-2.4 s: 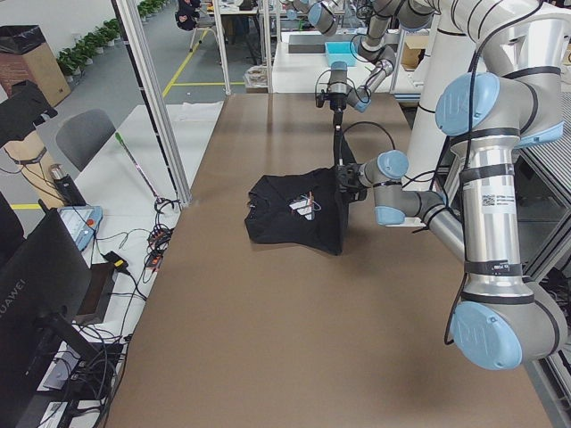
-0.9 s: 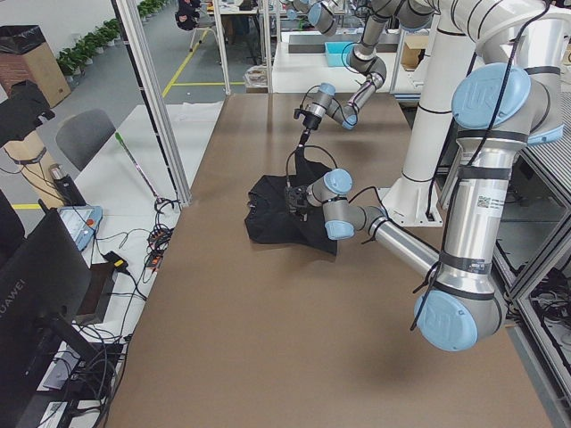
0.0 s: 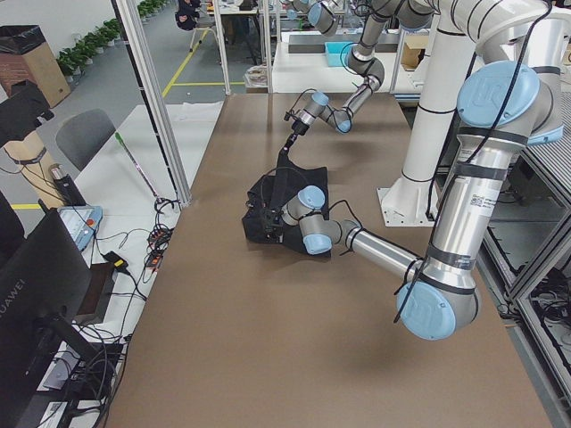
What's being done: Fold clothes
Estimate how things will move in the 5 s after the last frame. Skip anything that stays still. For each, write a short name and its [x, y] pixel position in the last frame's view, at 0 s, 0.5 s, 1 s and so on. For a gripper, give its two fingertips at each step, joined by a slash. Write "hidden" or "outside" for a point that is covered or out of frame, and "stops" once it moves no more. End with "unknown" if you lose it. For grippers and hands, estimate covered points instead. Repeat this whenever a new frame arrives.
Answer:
left gripper: [267, 238]/[269, 238] [259, 240]/[262, 240] [252, 241]/[255, 241] [250, 238]/[252, 238] [247, 235]/[250, 235] [245, 236]/[252, 232] [245, 229]/[252, 225] [245, 222]/[252, 218] [245, 217]/[251, 214] stops
right gripper: [283, 150]/[285, 151] [279, 147]/[281, 148] [275, 145]/[277, 146] [272, 146]/[275, 147] [270, 146]/[273, 147] [269, 148]/[272, 151] [283, 153]/[286, 156] [298, 158]/[300, 161] [308, 163]/[310, 165] [311, 166]/[314, 167] [315, 168]/[318, 169]

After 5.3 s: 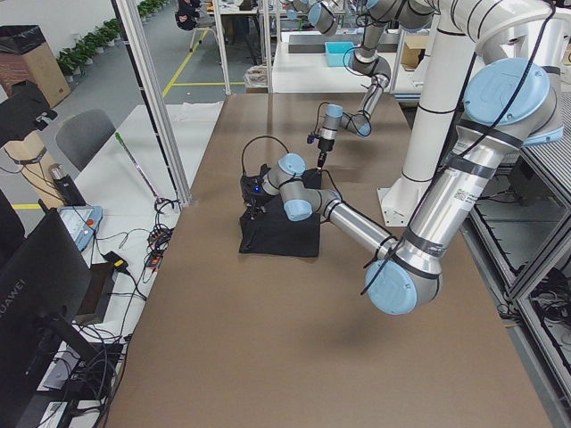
black T-shirt: [283, 213] [288, 213] [293, 213] [307, 210] [314, 209] stops
left gripper: [246, 217]/[249, 217] [245, 218]/[248, 218] [245, 219]/[247, 219] [244, 220]/[247, 220] [247, 222]/[252, 220] [259, 228]/[266, 224] [278, 237]/[285, 233] [296, 246]/[302, 242] [302, 253]/[308, 249] [307, 260]/[314, 257] [307, 261]/[312, 259]
right gripper: [318, 170]/[320, 170] [330, 168]/[332, 168] [342, 166]/[345, 166] [363, 167]/[366, 167] [367, 167]/[368, 169] [357, 166]/[357, 169] [342, 161]/[343, 164] [328, 158]/[330, 160] stops

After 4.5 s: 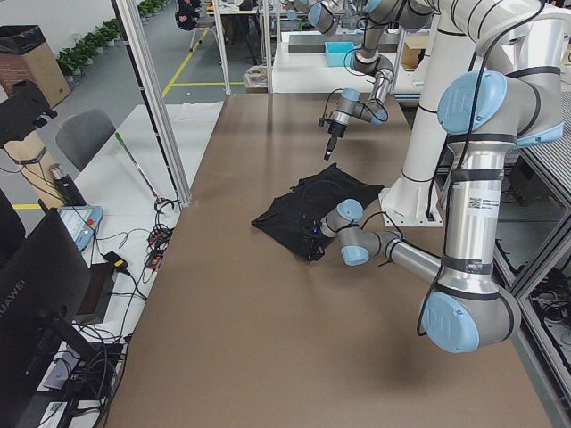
black T-shirt: [316, 210] [316, 210] [316, 209] [314, 207] [312, 206] [302, 207] [290, 210] stops
left gripper: [307, 260]/[314, 257] [307, 261]/[312, 259] [306, 261]/[309, 260] [294, 249]/[296, 249] [281, 238]/[283, 237] [257, 230]/[260, 230] [232, 224]/[234, 224] [229, 222]/[232, 221] [226, 220]/[230, 219] [225, 218]/[229, 215] [225, 218]/[231, 213]

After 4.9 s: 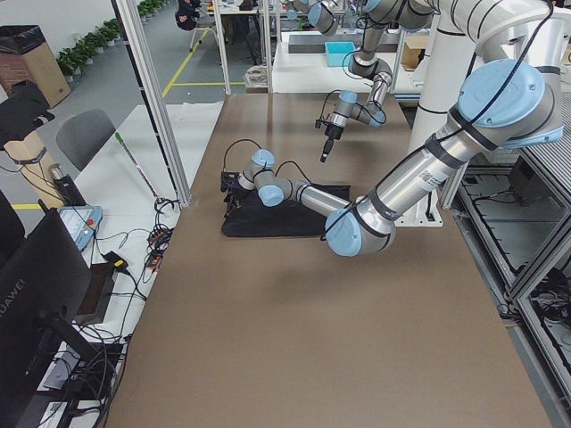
left gripper: [224, 218]/[229, 212] [229, 219]/[234, 213] [234, 220]/[239, 215] [240, 221]/[244, 216] stops
right gripper: [320, 160]/[323, 162] [308, 167]/[311, 169] [296, 173]/[299, 176] [284, 180]/[287, 182] [280, 183]/[283, 185] [277, 186]/[280, 188] [274, 187]/[277, 189] [272, 184]/[275, 186] [270, 181]/[274, 184] [272, 184]/[275, 185] [273, 186]/[276, 187]

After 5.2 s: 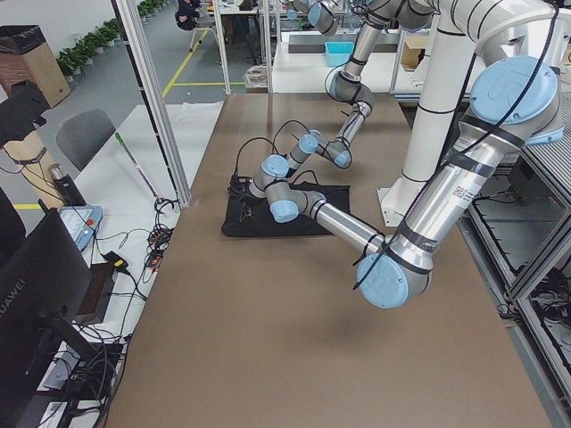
right gripper: [274, 187]/[277, 188] [275, 182]/[278, 183] [276, 177]/[279, 178] [278, 175]/[281, 176] [280, 176]/[284, 177] [283, 177]/[289, 179] [285, 175]/[293, 177] [287, 171]/[295, 172] [288, 166]/[298, 168] [282, 168]/[291, 170] [276, 171]/[283, 173]

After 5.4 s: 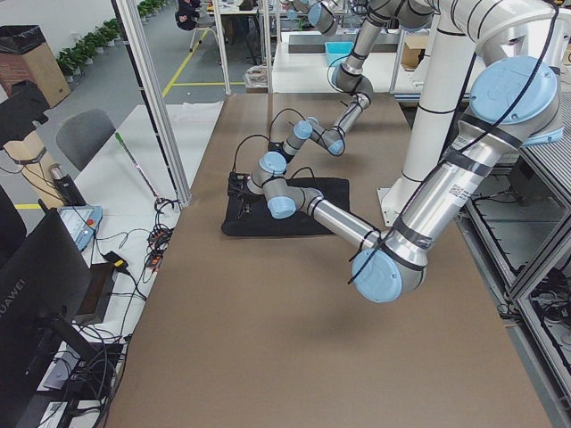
right gripper: [270, 173]/[277, 176] [267, 168]/[274, 170] [264, 162]/[272, 165] [264, 167]/[272, 170] [267, 178]/[274, 180] [268, 173]/[275, 175] [270, 168]/[276, 170] [287, 169]/[291, 172] [306, 172]/[310, 174] [325, 175]/[328, 177] [334, 181]/[337, 183]

